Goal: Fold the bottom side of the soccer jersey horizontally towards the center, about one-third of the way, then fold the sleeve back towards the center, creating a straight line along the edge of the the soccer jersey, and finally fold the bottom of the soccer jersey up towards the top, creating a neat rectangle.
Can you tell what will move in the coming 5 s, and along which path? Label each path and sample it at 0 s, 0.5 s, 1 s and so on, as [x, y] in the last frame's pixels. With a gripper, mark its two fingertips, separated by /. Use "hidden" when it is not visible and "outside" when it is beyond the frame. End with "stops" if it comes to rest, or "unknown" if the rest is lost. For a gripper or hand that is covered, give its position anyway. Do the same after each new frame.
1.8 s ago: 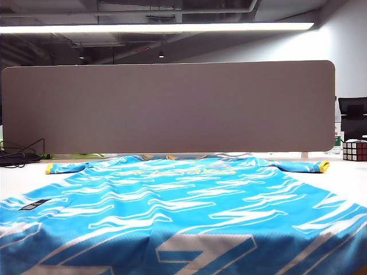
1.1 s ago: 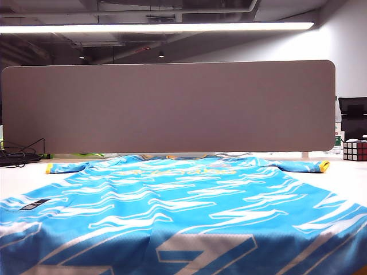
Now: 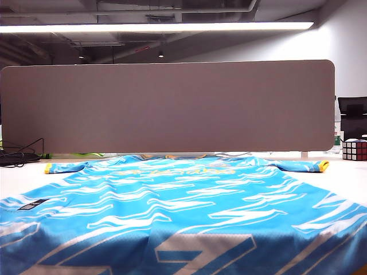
blue soccer jersey: [183, 207] [183, 207] [183, 207] [183, 207] [183, 208] [183, 208] [183, 207] [185, 185] [185, 172] [182, 178] [182, 178]
robot's left gripper: outside outside outside outside outside/[1, 214] outside outside [7, 118]/[11, 114] [70, 113]/[73, 111] [58, 142]/[87, 130] [24, 160]/[58, 148]
robot's right gripper: outside outside outside [357, 203]/outside [356, 204]/outside [357, 217]/[359, 220] outside outside [295, 92]/[297, 93] [281, 113]/[296, 124] [332, 129]/[353, 138]

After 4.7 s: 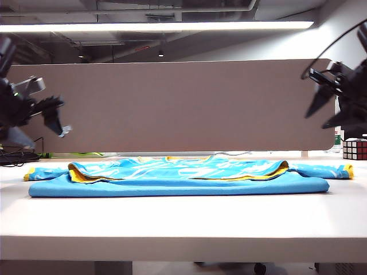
robot's left gripper: [34, 147]/[65, 136] [33, 170]/[65, 157] [43, 176]/[62, 168] [65, 174]/[67, 173] [93, 124]/[95, 123] [129, 163]/[141, 159] [53, 135]/[84, 121] [20, 190]/[60, 167] [26, 195]/[63, 174] [63, 196]/[67, 193] outside/[3, 161]
robot's right gripper: [308, 117]/[326, 127] [342, 154]/[365, 164] [330, 165]/[352, 176] [326, 174]/[328, 175] [299, 139]/[301, 140] [215, 151]/[227, 156] [268, 115]/[289, 124] [297, 157]/[322, 170] [299, 179]/[326, 194] [310, 191]/[312, 192] [351, 135]/[353, 137]

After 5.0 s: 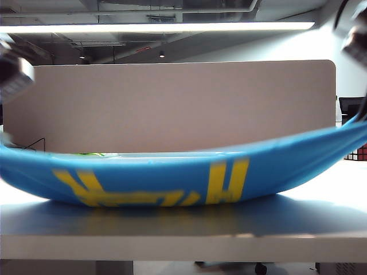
blue soccer jersey: [181, 174] [177, 157] [175, 174] [174, 180] stops
robot's left gripper: outside [26, 121]/[29, 119] [86, 129]/[106, 120] [80, 98]/[93, 91] [41, 57]/[43, 56] outside outside outside outside outside outside
robot's right gripper: [359, 127]/[362, 129] [335, 110]/[338, 112] [265, 119]/[281, 130] [281, 80]/[294, 88] [336, 15]/[339, 17] outside outside outside outside outside outside

